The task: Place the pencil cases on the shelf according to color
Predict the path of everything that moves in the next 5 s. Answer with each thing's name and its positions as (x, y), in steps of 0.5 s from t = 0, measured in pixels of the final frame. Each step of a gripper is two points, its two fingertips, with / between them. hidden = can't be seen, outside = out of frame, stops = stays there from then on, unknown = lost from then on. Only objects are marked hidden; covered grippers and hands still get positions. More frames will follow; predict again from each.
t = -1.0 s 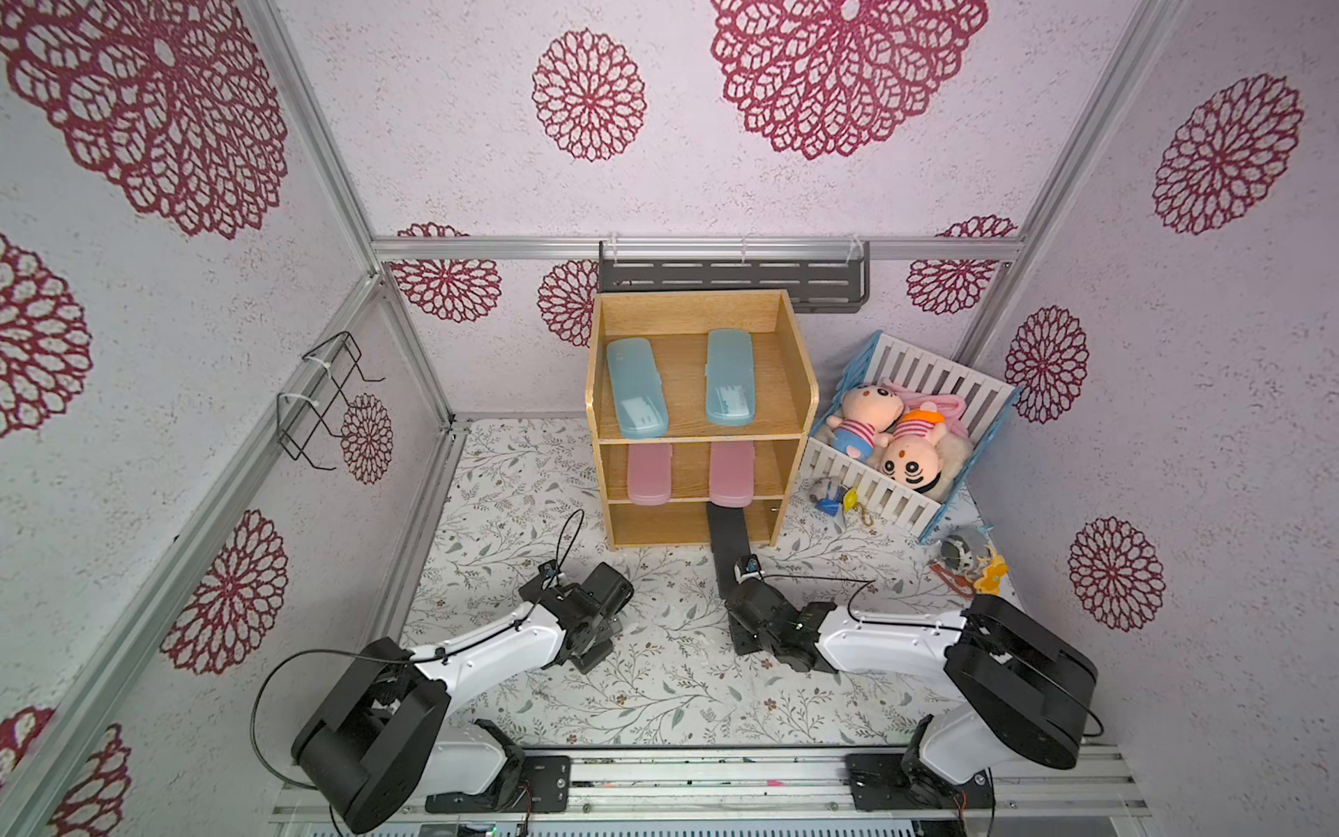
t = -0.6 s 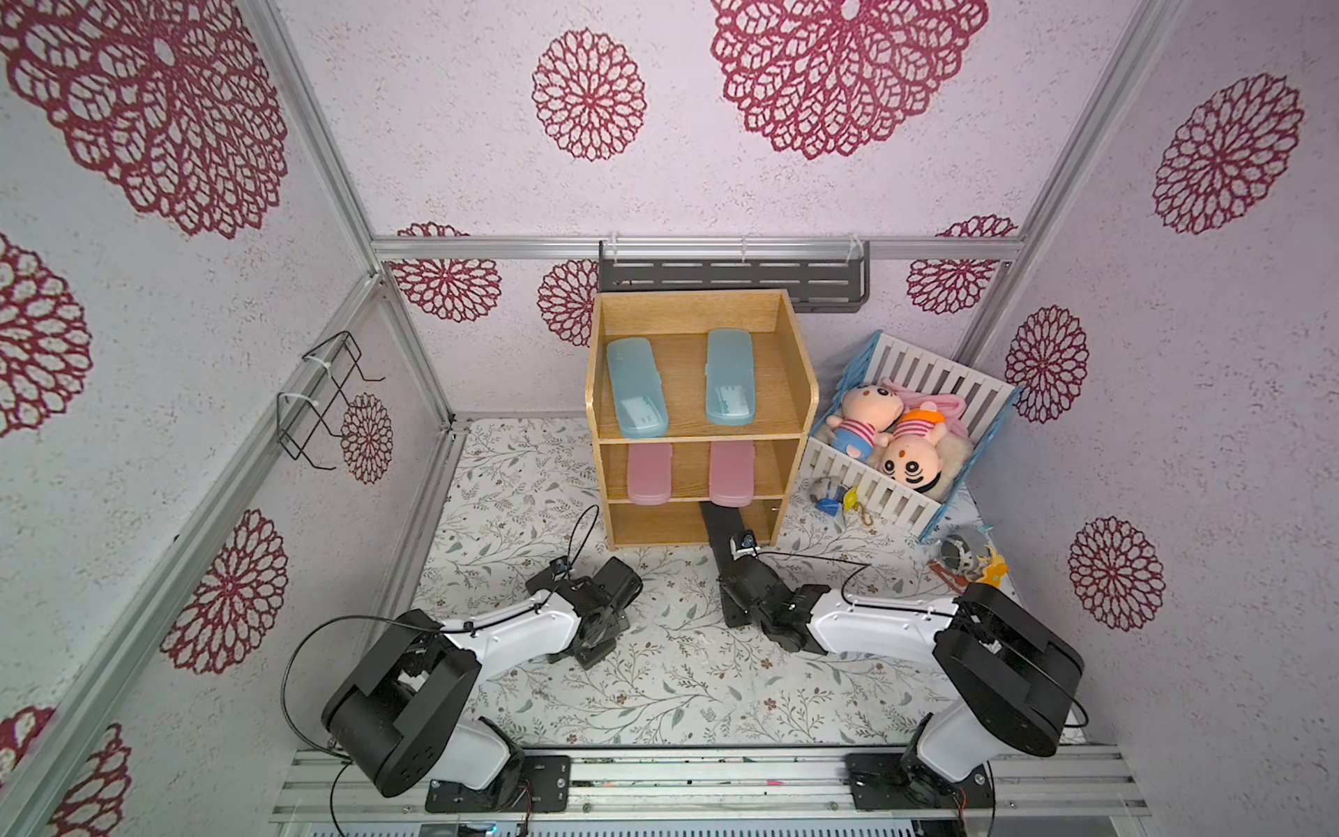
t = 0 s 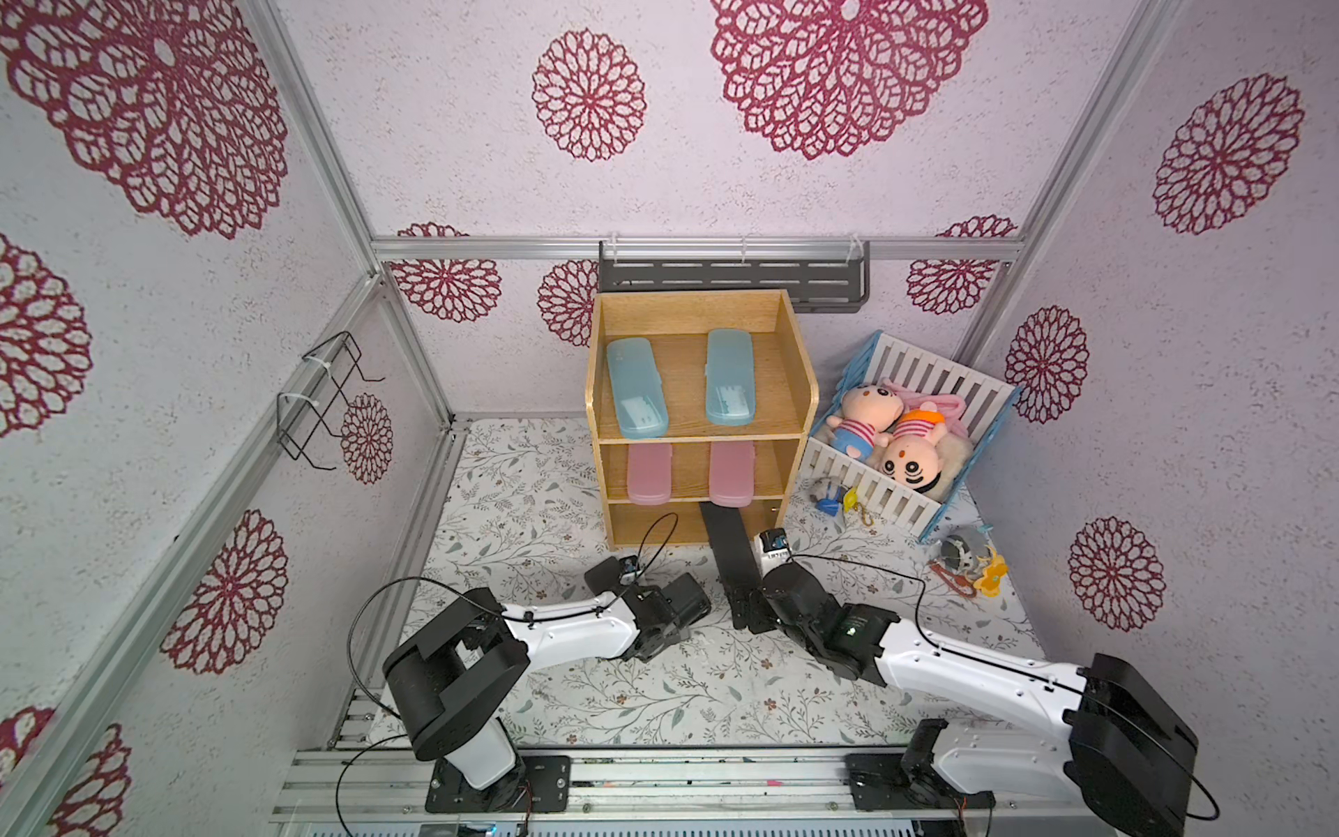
black pencil case: (630, 603) (634, 603) (630, 605) (632, 602) (663, 590) (653, 552) (658, 548) (659, 552) (657, 547) (650, 531) (649, 529)
robot's left gripper: (618, 635)/(670, 621) (588, 632)/(642, 610) (517, 642)/(564, 606) (511, 644)/(558, 608) (512, 641)/(559, 605) (514, 621)/(562, 587) stops
robot's right gripper: (726, 591)/(772, 581) (702, 616)/(749, 596) (638, 644)/(678, 610) (635, 647)/(669, 616) (664, 631)/(699, 612) (644, 584)/(680, 576) (637, 576)/(686, 567) (668, 608)/(687, 603) (655, 603)/(673, 597) (642, 574)/(661, 568) (659, 585)/(679, 578)

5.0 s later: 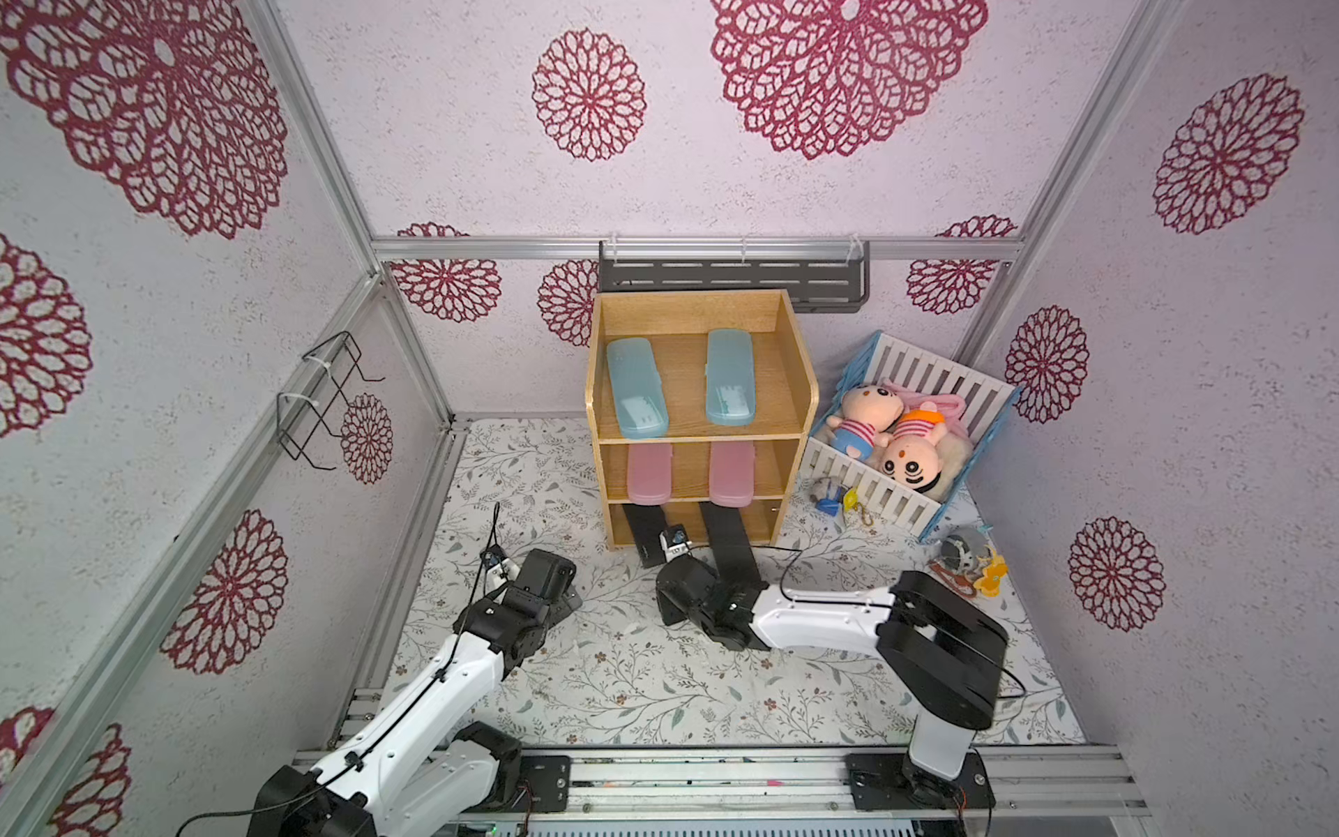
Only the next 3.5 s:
robot's left gripper: (512, 622)/(560, 589) (513, 614)/(562, 584) (509, 609)/(559, 578) (501, 598)/(552, 568) (470, 549)/(526, 526) (440, 549)/(490, 526) (449, 528)/(501, 509) (451, 527)/(502, 508)
robot's right gripper: (659, 585)/(679, 578) (735, 604)/(756, 599) (726, 577)/(745, 573) (713, 559)/(753, 552) (795, 528)/(850, 532) (868, 521)/(923, 535) (861, 516)/(916, 526) (862, 514)/(917, 524)

